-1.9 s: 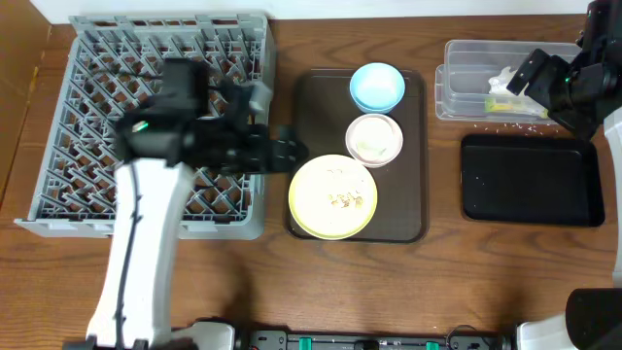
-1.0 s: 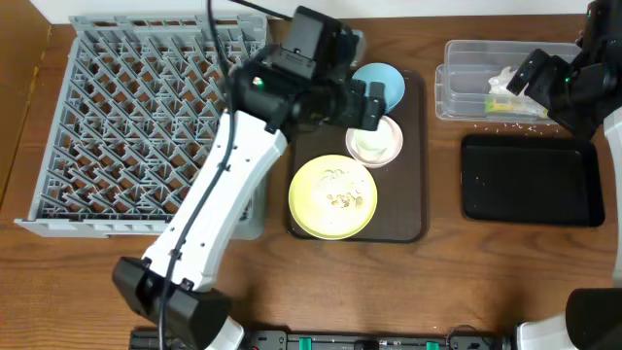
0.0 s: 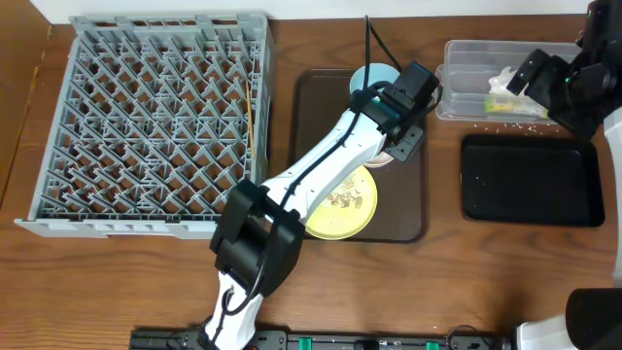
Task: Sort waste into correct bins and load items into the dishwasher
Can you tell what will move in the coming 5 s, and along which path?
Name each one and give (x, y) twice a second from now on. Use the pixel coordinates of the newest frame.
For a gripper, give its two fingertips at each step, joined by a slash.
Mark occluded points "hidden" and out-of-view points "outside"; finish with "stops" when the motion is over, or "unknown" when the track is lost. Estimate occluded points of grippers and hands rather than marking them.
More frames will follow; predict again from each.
white cup: hidden hidden hidden hidden hidden (196, 84) (196, 96) (196, 111) (197, 132) (187, 148) (182, 156)
robot's left gripper: (380, 129)/(406, 145) (376, 147)/(394, 158) (384, 152)/(386, 153) (384, 115)/(386, 116) (279, 62)/(280, 61) (191, 64)/(192, 63) (186, 90)/(186, 88) (180, 109)/(180, 107) (181, 124)/(181, 122) (161, 169)/(161, 146) (139, 148)/(140, 142)

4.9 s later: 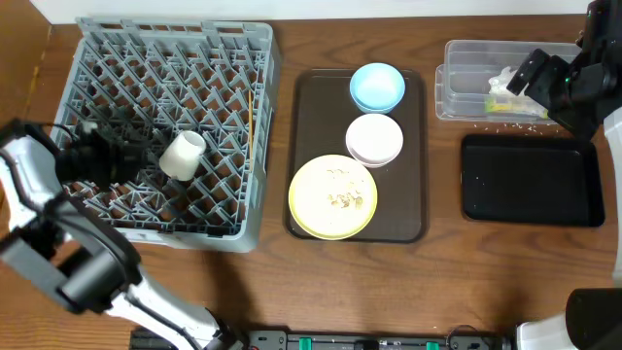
robot's left gripper: (147, 158)/(149, 145) (174, 126)/(176, 125) (188, 136)/(190, 135) (166, 147)/(167, 146) (149, 147)/(164, 135) (228, 155)/(256, 145) (237, 150)/(262, 145) (248, 133)/(262, 131) (254, 120)/(262, 118) (256, 107)/(259, 106) (256, 114)/(259, 114)

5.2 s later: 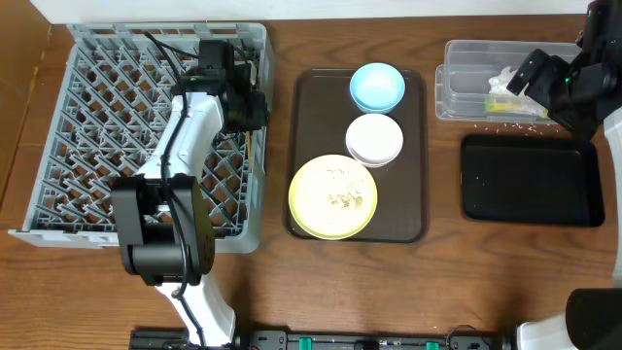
pale pink bowl: (374, 140) (374, 140) (374, 140) (374, 140) hidden hidden hidden hidden (403, 179) stops
robot's left gripper: (256, 119)/(259, 118) (249, 115)/(264, 111) (277, 91)/(301, 88) (376, 135)/(399, 150) (377, 144)/(397, 159) (379, 154)/(392, 163) (392, 158)/(394, 159) (362, 89)/(364, 90) (280, 82)/(298, 80) (208, 108)/(238, 95) (44, 220)/(64, 169)

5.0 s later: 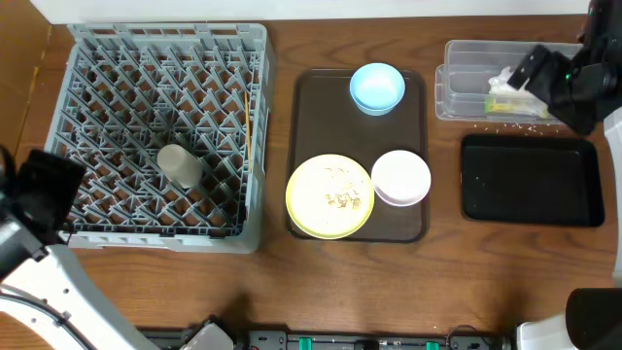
pale pink bowl: (400, 178) (400, 178) (400, 178) (400, 178) (400, 178) (403, 176) (403, 164) (347, 98) (228, 59) (167, 89) (166, 113)
robot's left gripper: (44, 220)/(64, 169) (40, 232)/(58, 177) stops
robot's right gripper: (515, 73)/(561, 107) (375, 105)/(419, 108) (356, 150)/(388, 150) (366, 163)/(381, 165) (370, 165)/(382, 167) (377, 168)/(382, 169) (382, 170)/(382, 170) (330, 90)/(330, 90) (202, 34)/(202, 34) (156, 119)/(156, 119) (175, 118)/(175, 118)

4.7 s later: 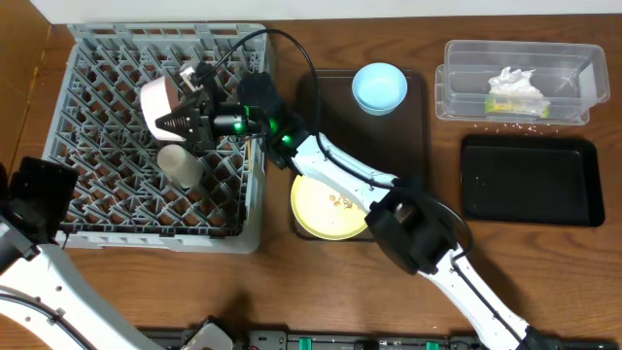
pale pink bowl: (162, 109) (169, 116) (178, 122) (195, 123) (207, 131) (212, 134) stops
light blue bowl: (379, 88) (379, 88) (379, 88) (379, 88) (379, 88) hidden (379, 88) (355, 82) (295, 67) (230, 75) (181, 102)
robot's right gripper: (161, 122)/(161, 122) (178, 121)/(178, 121) (176, 136)/(176, 136) (195, 120)/(198, 118) (235, 85)/(244, 84) (280, 55)/(326, 53) (340, 78)/(377, 79) (351, 95)/(351, 95) (314, 56)/(314, 56) (214, 85)/(214, 85) (159, 124)/(159, 124)

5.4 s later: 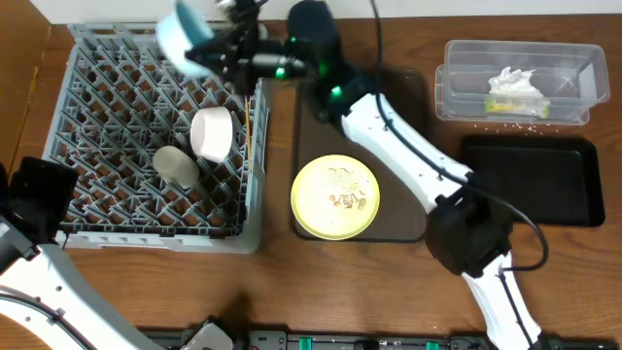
light blue bowl: (186, 39) (191, 50) (196, 61) (203, 74) (216, 77) (232, 76) (239, 77) stops
robot's right gripper: (191, 52)/(191, 52) (209, 78)/(209, 78) (204, 65)/(204, 65) (202, 80)/(202, 80) (220, 75)/(220, 75) (242, 57)/(245, 57) (273, 45)/(295, 53) (369, 88)/(416, 94) (349, 156)/(395, 151) (397, 119)/(446, 122) (375, 144)/(388, 141)

